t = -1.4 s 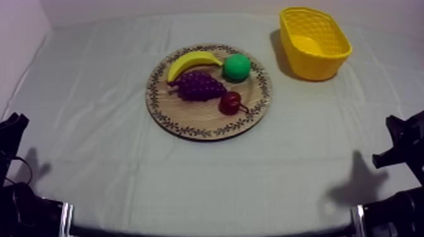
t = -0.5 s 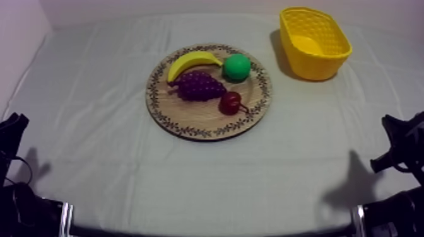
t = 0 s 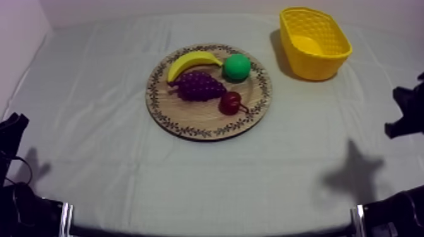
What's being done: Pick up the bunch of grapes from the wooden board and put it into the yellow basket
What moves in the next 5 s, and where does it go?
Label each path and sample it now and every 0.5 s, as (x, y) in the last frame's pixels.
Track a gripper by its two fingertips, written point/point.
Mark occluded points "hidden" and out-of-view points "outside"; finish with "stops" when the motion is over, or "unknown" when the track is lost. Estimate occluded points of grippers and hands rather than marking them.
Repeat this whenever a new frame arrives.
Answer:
robot's right gripper: (397, 95)/(397, 95) (411, 37)/(411, 37) outside outside outside (218, 18)/(218, 18) (211, 37)/(211, 36) (204, 57)/(219, 30) (203, 72)/(224, 29) (199, 91)/(217, 49) (193, 106)/(208, 68)

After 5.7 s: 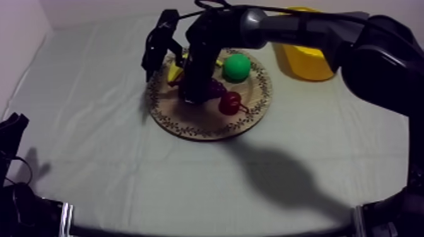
purple bunch of grapes: (199, 87) (199, 86) (199, 87) (204, 81) (230, 67) (260, 51) (297, 35) (330, 24) (335, 17) (330, 7) (320, 20)
robot's right gripper: (186, 103)/(202, 68) (190, 102)/(205, 69) (192, 103)/(204, 77) (196, 96)/(208, 73) (204, 74)/(220, 51) (239, 64)/(260, 41) (283, 34)/(308, 18) (318, 36)/(344, 27) (323, 12)/(349, 8) (316, 5)/(340, 1) (303, 26)/(325, 21)

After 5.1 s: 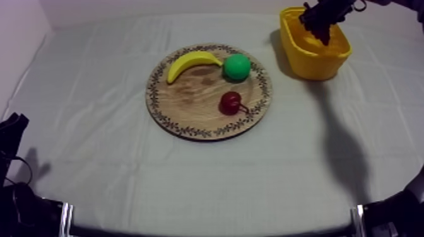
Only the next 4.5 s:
purple bunch of grapes: (317, 24) (316, 35) (315, 46) (314, 51) stops
robot's right gripper: (301, 28)/(323, 23) (295, 33)/(320, 27) (296, 30)/(326, 22) (318, 26)/(343, 21) (362, 45)/(368, 44) (389, 90)/(389, 90) (389, 119)/(390, 119) (386, 130)/(386, 130) (389, 127)/(390, 127) (388, 126)/(389, 126)

